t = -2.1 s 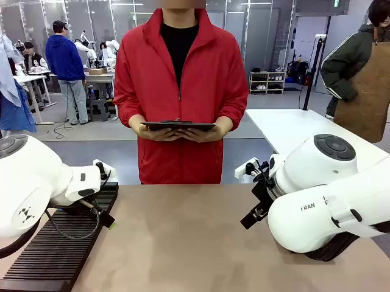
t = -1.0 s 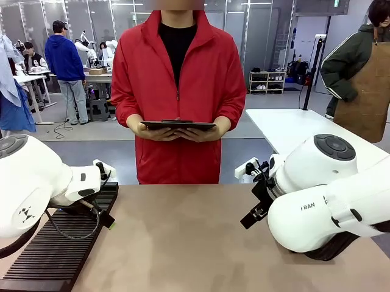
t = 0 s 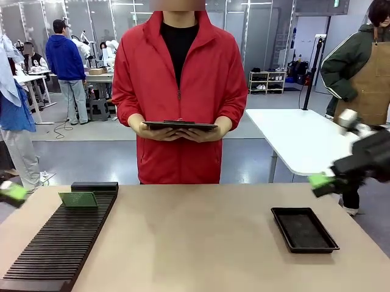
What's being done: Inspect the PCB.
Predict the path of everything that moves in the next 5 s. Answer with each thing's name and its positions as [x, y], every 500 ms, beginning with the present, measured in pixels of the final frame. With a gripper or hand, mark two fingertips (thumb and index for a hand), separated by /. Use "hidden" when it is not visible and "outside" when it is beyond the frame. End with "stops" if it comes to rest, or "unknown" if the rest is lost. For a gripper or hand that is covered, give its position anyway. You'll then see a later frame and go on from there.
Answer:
black clipboard with paper: [180, 125] [181, 124] [181, 125] [184, 126] [188, 125] [191, 125] [194, 124] [193, 125] [193, 126] [192, 125] [190, 124]
hand on the left: [147, 125]/[172, 130] [149, 125]/[173, 129] [149, 125]/[174, 129] [152, 125]/[177, 130] [155, 124]/[180, 130] [159, 123]/[183, 129] [161, 122]/[185, 129] [160, 123]/[184, 130] [160, 123]/[183, 130] stops
hand on the right: [214, 127]/[188, 129] [215, 127]/[190, 129] [215, 127]/[190, 129] [217, 127]/[192, 130] [220, 126]/[196, 129] [223, 124]/[199, 129] [225, 123]/[202, 128] [224, 123]/[201, 129] [223, 124]/[200, 129] stops
robot's left gripper: [26, 197]/[25, 204] outside outside outside outside outside [43, 180]/[28, 163] [43, 177]/[29, 160] [26, 195]/[31, 173] [34, 190]/[47, 169] [50, 197]/[62, 177]
robot's right gripper: [314, 195]/[311, 183] outside outside outside stops

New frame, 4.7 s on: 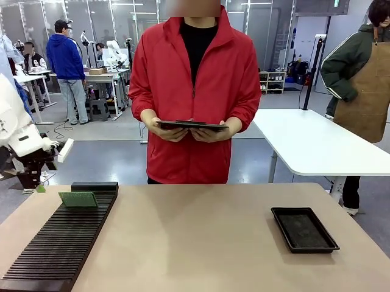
green circuit board: [78, 200] [78, 200] [78, 200] [78, 200] [78, 199] [74, 194] [66, 187] [58, 180] [64, 174] [83, 163] [103, 150]
black clipboard with paper: [192, 125] [189, 124] [192, 127] [194, 128] [195, 128] [195, 129] [196, 130] [197, 131] [191, 135] [190, 137] [191, 138]
red pen: hidden hidden [190, 123] [192, 124] [192, 124] [193, 125] [194, 126] [195, 127] [188, 133] [186, 136] [187, 137]
hand on the left: [158, 122]/[182, 129] [156, 121]/[181, 130] [161, 124]/[182, 133] [165, 125]/[185, 133] [165, 124]/[185, 132] [167, 124]/[185, 133] [171, 124]/[184, 134] [175, 124]/[184, 135] [170, 128]/[177, 140] [168, 129]/[173, 142] [168, 130]/[171, 143]
hand on the right: [222, 123]/[199, 129] [220, 122]/[197, 128] [222, 124]/[199, 131] [225, 125]/[202, 133] [225, 126]/[202, 133] [225, 127]/[203, 134] [226, 128]/[204, 136] [227, 129]/[206, 137] [212, 128]/[206, 139] [208, 129]/[207, 140] [207, 130]/[207, 141]
robot's left gripper: [41, 191]/[53, 170] [55, 201]/[66, 181] [62, 203]/[70, 189] [64, 207]/[69, 197] [66, 201]/[67, 200] [61, 189]/[61, 189] [41, 190]/[41, 190] [49, 192]/[49, 192] [53, 187]/[53, 187] [105, 163]/[105, 164] [118, 148]/[119, 148]

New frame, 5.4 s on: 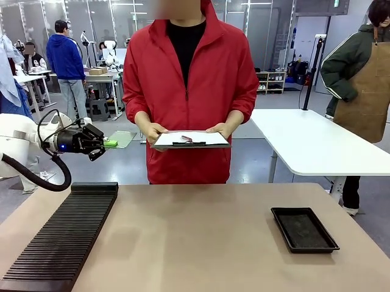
green circuit board: [120, 139] [120, 140] [121, 140] [121, 140] [121, 141] [121, 141] [128, 137] [137, 133] [175, 105] [187, 103] [198, 102]
black clipboard with paper: [191, 139] [191, 142] [191, 144] [191, 142] [196, 140] [196, 141] [196, 145] [197, 150] [197, 144] stops
red pen: [187, 139] [187, 141] [187, 144] [187, 142] [193, 140] [194, 141] [194, 146] [194, 152] [193, 145] stops
hand on the left: [168, 131]/[169, 144] [154, 130]/[158, 142] [141, 128]/[147, 141] [125, 131]/[134, 143] [122, 133]/[130, 144] [122, 133]/[129, 144] [130, 130]/[135, 141] [140, 126]/[142, 137] [174, 99]/[173, 107] [180, 98]/[180, 106] [186, 97]/[187, 105]
hand on the right: [207, 131]/[207, 141] [205, 132]/[206, 142] [204, 133]/[206, 144] [203, 132]/[205, 142] [204, 128]/[207, 139] [205, 129]/[207, 139] [208, 132]/[210, 142] [211, 136]/[214, 146] [214, 133]/[216, 144] stops
robot's left gripper: [118, 145]/[118, 146] [118, 145]/[118, 146] [118, 145]/[118, 146] [118, 145]/[118, 146] [118, 145]/[118, 146] [118, 145]/[118, 146] [117, 141]/[118, 151] [113, 136]/[116, 155] [109, 134]/[112, 157] stops

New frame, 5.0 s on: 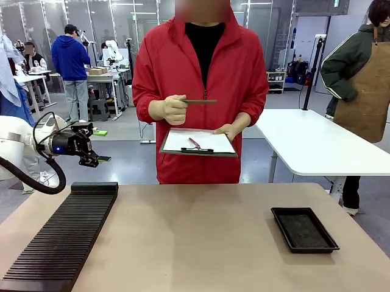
green circuit board: [198, 102] [200, 118] [207, 114] [214, 116] [219, 118] [225, 113] [235, 117] [239, 144] [239, 147] [240, 145] [243, 143]
black clipboard with paper: [197, 142] [197, 144] [204, 145] [212, 145] [218, 147] [216, 151] [213, 150] [211, 152] [214, 151] [219, 149] [221, 149]
red pen: [194, 144] [192, 147] [200, 148] [208, 147] [214, 149] [212, 153] [209, 151] [206, 153] [210, 152] [214, 151] [217, 150]
hand on the left: [186, 97]/[187, 105] [186, 109]/[191, 116] [194, 111]/[198, 111] [200, 113]/[204, 111] [203, 112]/[207, 113] [209, 109]/[211, 115] [222, 117]/[223, 123] [229, 138]/[223, 146] [230, 140]/[224, 148] [232, 139]/[225, 147] [234, 137]/[228, 146]
hand on the right: [214, 132]/[216, 142] [214, 134]/[216, 144] [220, 134]/[222, 145] [227, 134]/[229, 145] [232, 136]/[234, 146] [227, 138]/[232, 148] [222, 136]/[226, 146] [220, 137]/[224, 147] [224, 137]/[228, 147] [229, 137]/[233, 147] [231, 136]/[235, 147]
robot's left gripper: [108, 136]/[111, 158] [108, 136]/[111, 158] [90, 129]/[95, 153] outside/[7, 174] outside outside stops
robot's right gripper: outside outside outside outside outside outside outside outside [379, 199]/[387, 162] [306, 180]/[306, 142] [267, 173]/[264, 136]

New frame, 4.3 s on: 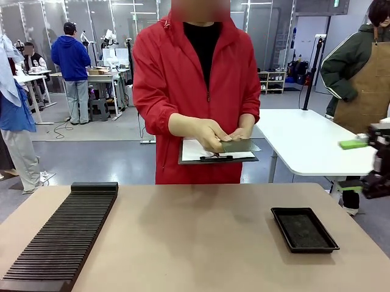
green circuit board: [239, 146] [242, 144] [244, 142] [243, 141] [239, 140] [237, 139] stops
hand on the left: [232, 139]/[224, 148] [233, 138]/[227, 147] [235, 136]/[230, 146] [233, 134]/[229, 145] [229, 134]/[226, 144] [228, 134]/[224, 144] [228, 133]/[223, 144] [228, 133]/[223, 144] [227, 133]/[222, 144] [227, 130]/[221, 144] [220, 131]/[216, 148]
robot's right gripper: [332, 184]/[333, 146] [278, 176]/[276, 139] [252, 166]/[250, 129] [235, 152]/[234, 135] [235, 145]/[235, 143] stops

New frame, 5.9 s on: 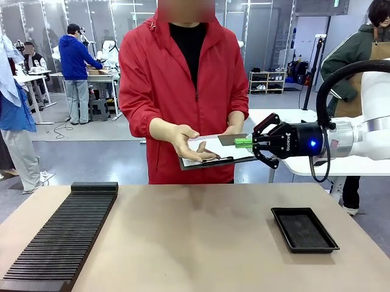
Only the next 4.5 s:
green circuit board: [235, 139] [267, 167] [295, 191] [301, 202] [300, 205] [300, 213] [300, 220] [300, 222] [302, 225] [304, 224]
black clipboard with paper: [216, 151] [213, 151] [208, 149] [202, 143] [206, 143] [209, 141] [210, 139] [208, 141] [204, 146] [202, 145]
red pen: [211, 153] [208, 153] [206, 147] [208, 122] [203, 119] [196, 119] [194, 119] [202, 121] [179, 125] [172, 125]
hand on the left: [199, 134]/[202, 160] [205, 144]/[203, 157] [210, 146]/[205, 149] [210, 121]/[210, 126] [205, 117]/[204, 123] [199, 117]/[197, 123] [197, 118]/[195, 123] [204, 123]/[204, 128] [182, 124]/[182, 129] [175, 125]/[177, 130]
hand on the right: [221, 135]/[226, 146] [220, 136]/[224, 147] [219, 137]/[221, 148] [219, 136]/[217, 147] [224, 136]/[222, 148] [226, 134]/[224, 146] [227, 133]/[225, 144] [221, 131]/[221, 142] [214, 133]/[218, 143] [208, 132]/[213, 142]
robot's right gripper: [235, 145]/[235, 144] [279, 179]/[279, 178] [300, 205]/[300, 205] [304, 213]/[303, 213] [303, 219]/[302, 218] [301, 233]/[301, 233] [303, 234]/[302, 233] [304, 235]/[300, 231] [312, 236]/[298, 222] [316, 230]/[297, 215]

